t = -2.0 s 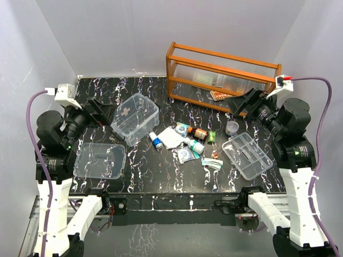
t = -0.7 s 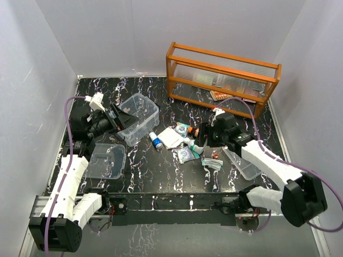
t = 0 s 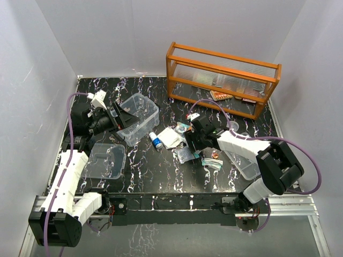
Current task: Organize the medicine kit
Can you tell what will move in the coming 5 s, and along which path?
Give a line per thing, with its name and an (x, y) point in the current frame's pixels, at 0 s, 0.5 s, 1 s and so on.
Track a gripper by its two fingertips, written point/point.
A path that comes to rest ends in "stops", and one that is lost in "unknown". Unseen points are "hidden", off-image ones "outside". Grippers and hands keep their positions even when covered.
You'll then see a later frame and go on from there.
white bottle with green label: (193, 145) (191, 142) (185, 133) (174, 124) (168, 124) (164, 127) (160, 130) (152, 122) (141, 117) (140, 116) (143, 117)
robot's left gripper: (128, 122)/(139, 118) (130, 123)/(140, 119) (131, 124)/(141, 118) (140, 127)/(147, 119) (157, 134)/(163, 126) (159, 133)/(164, 127) (160, 134)/(164, 129) (150, 119)/(155, 114) (131, 110)/(137, 104) (140, 120)/(145, 114) (140, 122)/(148, 114)
robot's right gripper: (190, 149)/(201, 144) (191, 147)/(200, 143) (192, 147)/(199, 143) (175, 131)/(182, 129) (164, 134)/(170, 132) (161, 138)/(166, 136) (160, 138)/(166, 136) (166, 129)/(179, 125) (180, 127)/(194, 126) (185, 129)/(198, 128) (186, 129)/(199, 130)

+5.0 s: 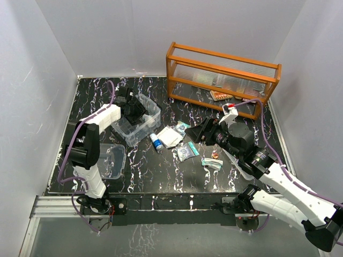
white bottle with green label: (143, 117) (147, 116) (147, 116) (149, 117) (153, 120) stops
brown bottle with orange cap: (198, 134) (198, 134) (198, 134) (198, 134) (198, 134) (198, 134) (198, 134) (198, 134) hidden hidden (182, 124)
robot's left gripper: (141, 122)/(148, 115) (145, 124)/(148, 121) (143, 120)/(149, 115) (143, 115)/(149, 111) (148, 117)/(152, 115) (147, 114)/(153, 111) (142, 107)/(151, 104) (137, 115)/(147, 112) (140, 118)/(150, 115) (144, 118)/(154, 114) (149, 122)/(160, 115)
robot's right gripper: (186, 130)/(199, 130) (187, 130)/(200, 130) (187, 130)/(200, 131) (187, 131)/(201, 132) (188, 130)/(201, 131) (194, 131)/(210, 134) (195, 136)/(213, 132) (194, 138)/(208, 131) (195, 141)/(204, 134) (194, 140)/(201, 136) (181, 130)/(189, 127)

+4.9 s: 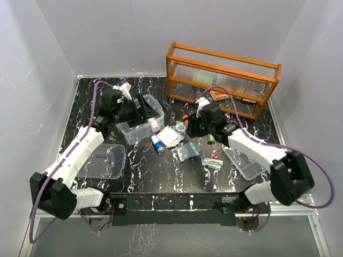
brown bottle with orange cap: (189, 124) (165, 126) (157, 122) (154, 119) (152, 116) (149, 116) (145, 120) (142, 123) stops
robot's left gripper: (147, 120)/(158, 114) (152, 124)/(160, 116) (151, 124)/(156, 116) (153, 123)/(156, 117) (152, 123)/(155, 118) (133, 114)/(139, 109) (129, 120)/(135, 116) (138, 125)/(144, 120) (139, 127)/(147, 122) (141, 125)/(147, 121) (144, 126)/(149, 123)
robot's right gripper: (186, 132)/(194, 129) (159, 135)/(165, 132) (154, 131)/(160, 127) (152, 130)/(158, 127) (152, 131)/(165, 125) (168, 134)/(182, 132) (172, 140)/(184, 140) (174, 139)/(186, 140) (178, 136)/(189, 137) stops

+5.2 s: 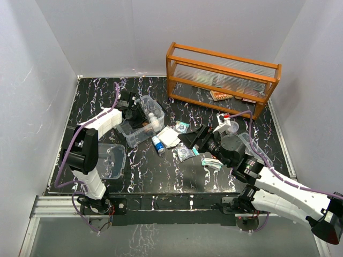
white gauze packet: (170, 137) (170, 137) (170, 137) (170, 137) (170, 137) (170, 137) (170, 137) (170, 137) (170, 137) (171, 133) (172, 125)
robot's left gripper: (142, 126)/(148, 122) (141, 126)/(144, 124) (145, 125)/(148, 123) (144, 123)/(149, 121) (138, 110)/(146, 107) (135, 117)/(145, 114) (136, 119)/(148, 114) (137, 119)/(149, 115) (137, 119)/(149, 115) (138, 120)/(150, 115) (147, 120)/(158, 116)
robot's right gripper: (179, 135)/(190, 137) (180, 136)/(191, 138) (179, 140)/(192, 143) (173, 139)/(184, 142) (173, 137)/(183, 141) (175, 138)/(182, 140) (178, 134)/(179, 134) (174, 130)/(181, 132) (175, 136)/(180, 137) (179, 134)/(181, 135) (184, 120)/(185, 120)

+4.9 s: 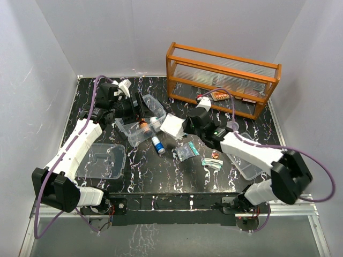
white gauze packet: (174, 126) (168, 125) (164, 124) (158, 126) (147, 126) (136, 127) (134, 128) (135, 129) stops
robot's left gripper: (142, 119)/(154, 115) (155, 122)/(163, 118) (159, 123)/(163, 121) (158, 123)/(159, 123) (132, 107)/(133, 107) (128, 119)/(130, 119) (135, 128)/(137, 128) (133, 129)/(134, 129) (136, 132)/(138, 133) (131, 127)/(140, 131) (128, 120)/(135, 123)
robot's right gripper: (183, 124)/(184, 124) (179, 119)/(180, 119) (173, 120)/(174, 120) (168, 120)/(177, 121) (176, 118)/(187, 119) (179, 121)/(189, 122) (181, 119)/(191, 121) (182, 121)/(192, 123) (181, 123)/(191, 124) stops

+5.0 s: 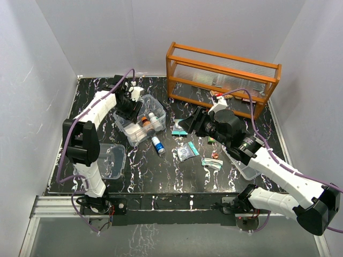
small clear packet with teal header: (180, 127) (180, 127) (180, 127) (180, 127) (180, 127) (181, 127) (181, 126) (181, 124) (178, 122) (173, 122) (171, 124)
robot's left gripper: (128, 120)/(136, 123) (132, 130)/(136, 132) (136, 134)/(139, 136) (137, 126)/(142, 128) (123, 103)/(135, 105) (115, 106)/(131, 107) (116, 106)/(131, 106) (121, 107)/(136, 108) (146, 120)/(156, 117) (162, 120)/(170, 117) (168, 119)/(170, 118)
robot's right gripper: (180, 122)/(189, 124) (180, 124)/(189, 125) (180, 123)/(189, 125) (184, 123)/(193, 126) (188, 131)/(199, 134) (180, 124)/(189, 127) (182, 123)/(189, 124) (182, 122)/(185, 122) (184, 115)/(186, 115) (176, 118)/(178, 119) (174, 118)/(176, 120)

